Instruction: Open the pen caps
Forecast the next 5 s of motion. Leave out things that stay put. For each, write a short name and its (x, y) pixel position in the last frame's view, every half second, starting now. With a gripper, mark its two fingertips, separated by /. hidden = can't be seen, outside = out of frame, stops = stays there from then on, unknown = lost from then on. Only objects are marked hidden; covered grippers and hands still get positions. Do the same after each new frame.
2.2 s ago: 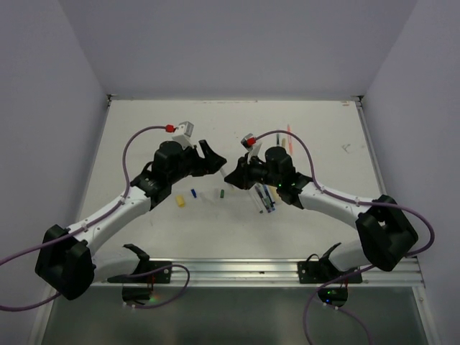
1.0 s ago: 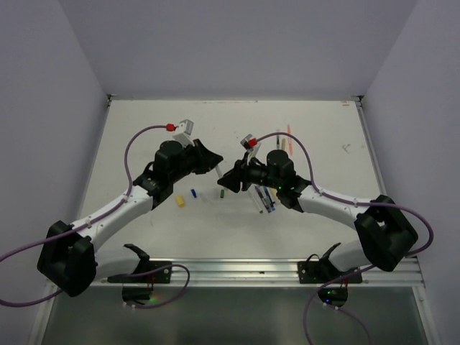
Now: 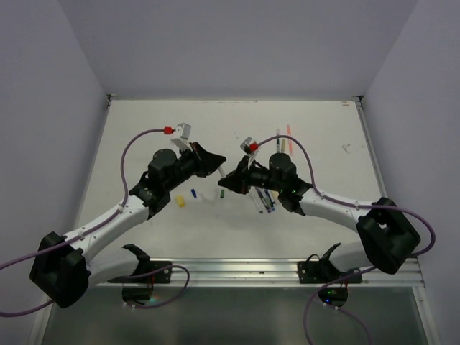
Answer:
white pen with yellow tip: (223, 175) hidden hidden hidden (254, 202) stops
robot's left gripper: (221, 155)/(223, 155) (187, 107)/(188, 106) (212, 140)/(214, 139) (226, 182)/(228, 182) (229, 191)/(231, 191) (225, 193)/(229, 193) (223, 191)/(229, 192) (206, 169)/(230, 167) (182, 174)/(206, 172) stops
robot's right gripper: (220, 183)/(221, 181) (236, 213)/(237, 211) (242, 205)/(244, 204) (252, 204)/(254, 204) (252, 204)/(258, 202) (250, 197)/(259, 194) (255, 191)/(266, 189) (273, 156)/(282, 157) (272, 142)/(278, 142) (271, 143)/(277, 143) (276, 141)/(282, 141)

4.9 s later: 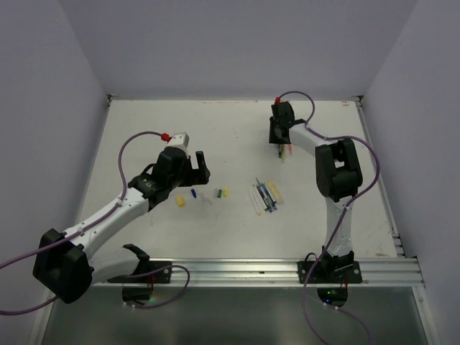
dark green pen: (280, 144) (279, 144) (262, 152) (244, 163) (232, 180) (229, 180) (228, 182) (229, 191) (235, 199) (246, 201) (254, 203)
clear cap: hidden hidden (252, 144) (238, 150) (225, 166) hidden hidden hidden hidden hidden hidden
robot's left gripper: (185, 174)/(208, 173) (185, 176)/(208, 175) (189, 174)/(212, 173) (202, 161)/(222, 161) (214, 156)/(227, 160) (218, 159)/(228, 163) (225, 160)/(226, 161) (220, 159)/(221, 160) (209, 135)/(210, 136) (224, 168)/(226, 168) (229, 186)/(231, 186)
robot's right gripper: (274, 141)/(280, 141) (276, 142)/(282, 142) (269, 144)/(271, 144) (236, 157)/(237, 156) (228, 178)/(229, 178) (225, 175)/(225, 175) (224, 177)/(224, 176) (226, 185)/(226, 184) (230, 198)/(230, 197) (244, 195)/(245, 194) (252, 200)/(254, 200)

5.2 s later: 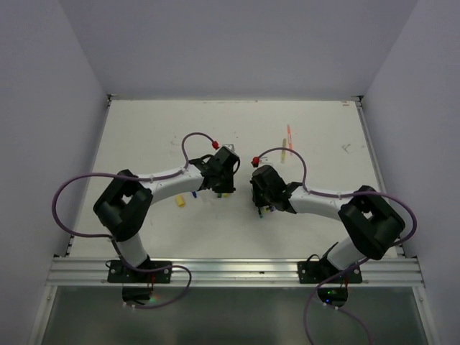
slim yellow highlighter: (283, 150) (283, 150) hidden hidden (283, 150) (282, 150) (271, 151) (247, 150) (241, 154) (240, 156) (241, 160)
clear highlighter cap: (282, 160) (282, 160) hidden hidden (282, 160) (281, 160) (271, 160) (246, 160) (240, 166) (238, 168) (237, 168)
robot's left gripper: (230, 190)/(232, 190) (228, 193)/(230, 193) (226, 193)/(232, 193) (221, 181)/(239, 181) (201, 179)/(225, 178) (197, 183)/(220, 182) (200, 182)/(223, 182) (219, 170)/(237, 174) (229, 168)/(241, 171) (236, 172)/(242, 174) (236, 174)/(237, 175)
robot's right gripper: (254, 198)/(255, 198) (249, 190)/(255, 189) (255, 183)/(264, 182) (274, 158)/(286, 160) (280, 145)/(288, 146) (276, 143)/(284, 143) (271, 145)/(271, 145) (245, 139)/(246, 139) (242, 146)/(242, 146) (241, 149)/(241, 149) (241, 151)/(247, 152)

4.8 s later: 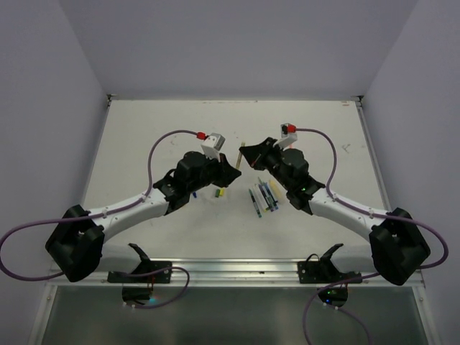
slim yellow highlighter: (240, 157) (242, 165) (244, 170) hidden hidden (248, 174) (241, 168) (234, 162) (232, 161) (229, 165) (227, 167)
robot's left gripper: (239, 172)/(240, 172) (231, 178)/(232, 179) (233, 177)/(234, 178) (234, 181)/(234, 182) (234, 181)/(234, 182) (224, 159)/(233, 180) (198, 157)/(216, 152) (216, 154)/(223, 146) (222, 151)/(224, 147) (221, 149)/(222, 147) (221, 152)/(223, 152)
robot's right gripper: (242, 148)/(242, 148) (250, 144)/(264, 143) (244, 167)/(256, 163) (246, 175)/(253, 171) (245, 177)/(248, 176) (247, 178)/(248, 178) (247, 171)/(249, 170) (237, 163)/(239, 162) (235, 165)/(236, 163) (231, 171)/(238, 164) (222, 172)/(231, 164)

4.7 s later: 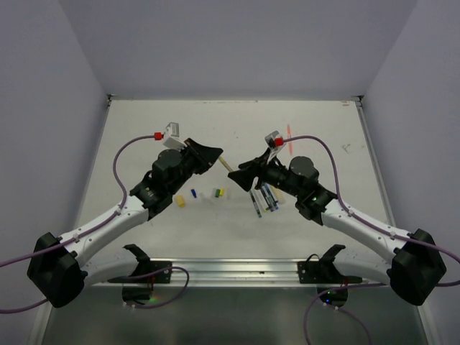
slim yellow highlighter: (227, 166) (227, 168) (227, 173) (229, 181) (235, 201) (236, 191) (233, 183) (231, 181) (231, 180) (230, 179) (231, 191)
clear highlighter cap: hidden hidden hidden hidden (228, 193) (229, 180) hidden hidden hidden hidden (203, 139)
robot's left gripper: (219, 151)/(221, 150) (222, 152)/(224, 152) (219, 155)/(221, 155) (218, 155)/(220, 155) (176, 118)/(176, 118) (200, 141)/(211, 140) (224, 164)/(233, 164) (228, 163)/(232, 163) (229, 161)/(231, 161) (225, 157)/(227, 157) (213, 144)/(215, 143)
robot's right gripper: (228, 174)/(238, 166) (224, 174)/(226, 172) (226, 181)/(227, 180) (225, 183)/(226, 181) (236, 212)/(236, 211) (235, 198)/(236, 197) (229, 184)/(230, 183) (226, 184)/(227, 183) (226, 183)/(226, 182) (227, 180)/(228, 179) (227, 194)/(228, 193)

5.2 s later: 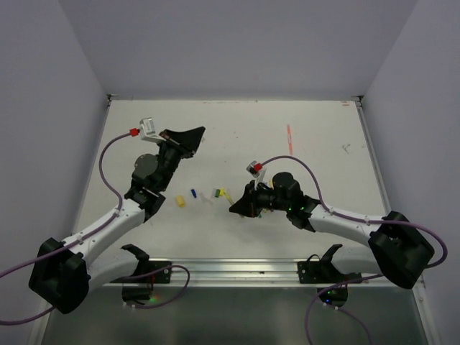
slim yellow highlighter: (233, 204) (245, 202) (250, 199) (246, 202) (239, 206) (233, 210) stops
orange pen: (290, 139) (290, 139) (290, 139) (290, 139) (290, 139) (290, 139) (290, 139) (289, 140) (284, 146) (250, 152) (238, 170)
clear highlighter cap: (203, 139) hidden hidden hidden hidden (227, 194) stops
robot's left gripper: (201, 128)/(203, 127) (218, 157)/(220, 156) (232, 184)/(234, 184) (233, 194)/(236, 194) (226, 193)/(231, 193) (221, 189)/(230, 190) (208, 171)/(228, 170) (176, 174)/(200, 170) (180, 173)/(204, 170) (199, 155)/(219, 154) (218, 151)/(229, 152)
robot's right gripper: (230, 208)/(231, 207) (242, 203)/(244, 202) (251, 206)/(253, 206) (250, 204)/(260, 203) (254, 191)/(267, 189) (260, 187)/(274, 185) (281, 152)/(295, 155) (285, 136)/(295, 138) (286, 142)/(286, 142) (247, 149)/(248, 149) (238, 173)/(238, 173)

